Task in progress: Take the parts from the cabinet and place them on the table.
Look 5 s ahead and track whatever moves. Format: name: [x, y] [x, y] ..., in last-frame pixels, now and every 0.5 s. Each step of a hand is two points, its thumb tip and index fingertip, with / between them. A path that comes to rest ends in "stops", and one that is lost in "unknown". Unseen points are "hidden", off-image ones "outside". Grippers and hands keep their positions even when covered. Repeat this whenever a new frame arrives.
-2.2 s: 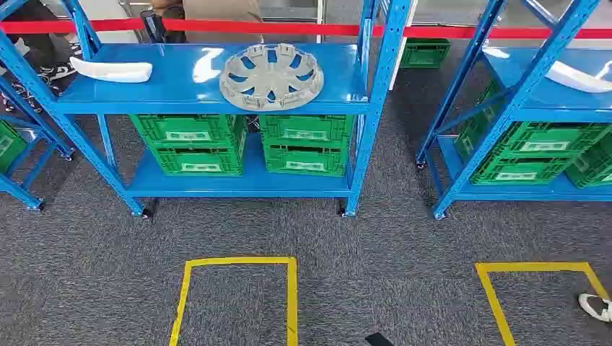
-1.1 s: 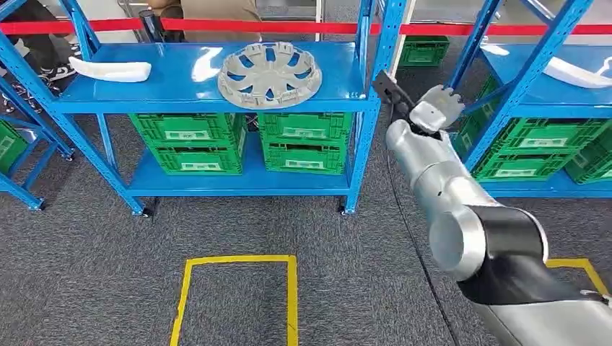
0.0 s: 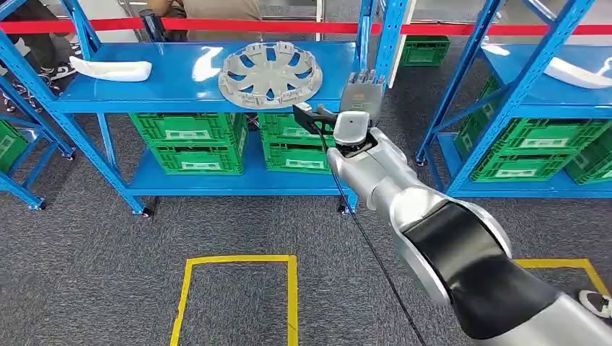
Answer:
gray plastic wheel cover: [270, 76] [270, 76] [270, 76] [270, 76] [263, 77] [247, 83] [247, 83] [253, 83] [253, 83] [251, 87] [256, 95]
right robot hand: [346, 98]/[352, 74] [336, 98]/[341, 74] [326, 97]/[331, 75] [312, 105]/[311, 86] [275, 149]/[257, 138] [261, 170]/[237, 164] [261, 169]/[237, 163] [264, 163]/[240, 157] [269, 159]/[246, 153] stops

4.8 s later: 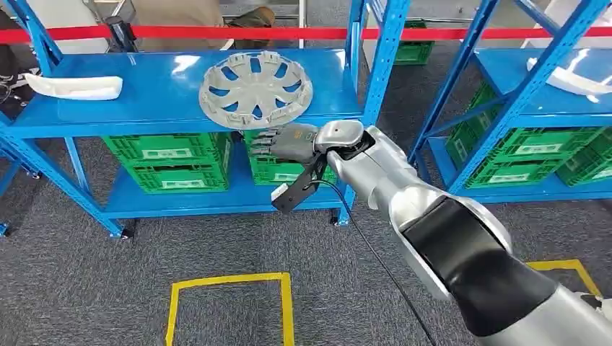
gray plastic wheel cover: [255, 90] [257, 102] [266, 111] [276, 121] [272, 133] [274, 142] [284, 152] [283, 158] stops
right robot hand: [273, 159]/[250, 152] [271, 160]/[248, 153] [268, 160]/[245, 153] [272, 163]/[249, 156] [273, 162]/[251, 155] [278, 160]/[257, 151] [279, 160]/[258, 150] [282, 161]/[261, 151] [285, 166]/[264, 154] [289, 172]/[268, 157] [291, 179]/[270, 163]

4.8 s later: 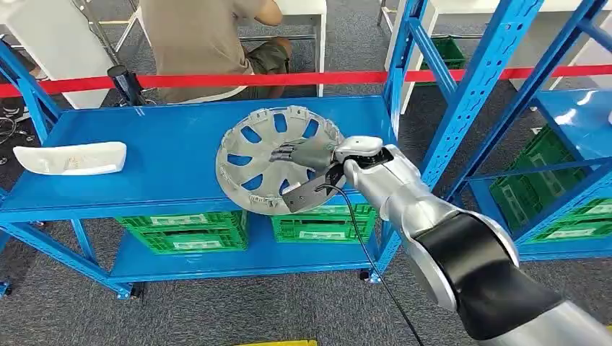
gray plastic wheel cover: [282, 160] [282, 160] [282, 160] [282, 160] [282, 160] [282, 160] [282, 160] [282, 157] [282, 154] [296, 138] [310, 121]
right robot hand: [290, 175]/[269, 160] [293, 185]/[271, 169] [301, 185]/[290, 161] [305, 185]/[300, 156] [305, 187]/[299, 157] [304, 189]/[297, 158] [304, 189]/[296, 158] [305, 189]/[299, 164] [306, 188]/[302, 173] [309, 173]/[305, 158] [312, 157]/[307, 143]

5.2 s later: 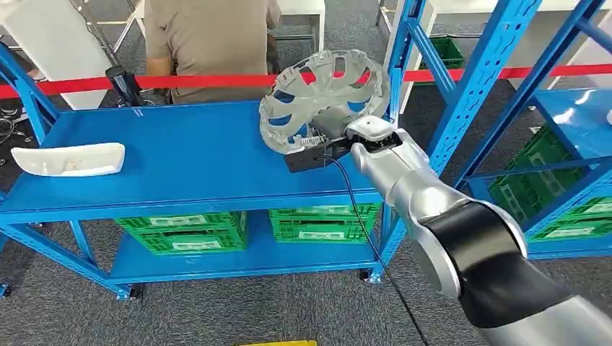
gray plastic wheel cover: [325, 102] [337, 97] [337, 96] [321, 80] [304, 69] [279, 78] [276, 91] [277, 96] [279, 96] [281, 95] [286, 94]
right robot hand: [318, 140]/[312, 127] [320, 134]/[315, 122] [320, 133]/[315, 121] [308, 122]/[302, 110] [296, 114]/[289, 103] [284, 119]/[275, 110] [282, 130]/[273, 122] [283, 134]/[275, 126] [284, 134]/[276, 126] [287, 134]/[278, 126] [291, 132]/[283, 125]

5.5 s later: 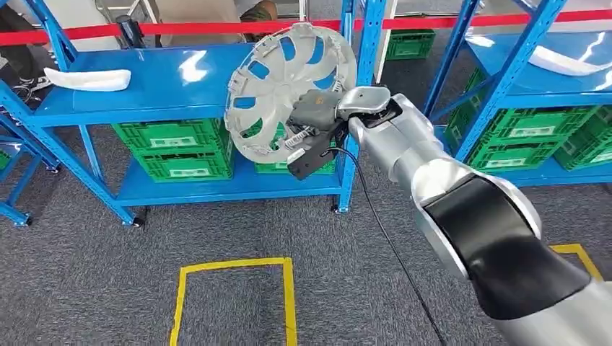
gray plastic wheel cover: [291, 93] [295, 99] [299, 99] [305, 102] [314, 102] [319, 104] [316, 106] [315, 109] [312, 112] [302, 116] [300, 114]
right robot hand: [295, 131]/[287, 123] [299, 136]/[291, 127] [303, 134]/[295, 127] [309, 136]/[301, 129] [317, 138]/[308, 130] [322, 140]/[314, 132] [318, 141]/[310, 133] [318, 143]/[309, 135] [316, 145]/[307, 138] [307, 150]/[299, 142] [304, 149]/[295, 142]

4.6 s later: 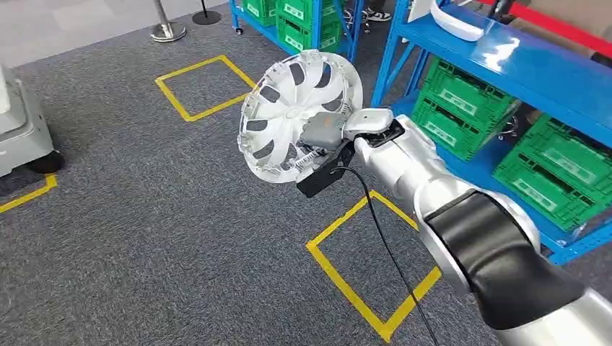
gray plastic wheel cover: [300, 117] [299, 114] [297, 113] [295, 113] [292, 118] [285, 125] [276, 127] [281, 131] [282, 134] [290, 135] [288, 134]
right robot hand: [306, 151]/[297, 142] [303, 149]/[295, 142] [301, 149]/[293, 141] [299, 148]/[291, 141] [298, 154]/[290, 146] [292, 160]/[284, 153] [285, 162]/[276, 154] [288, 166]/[279, 158] [290, 168]/[281, 161] stops

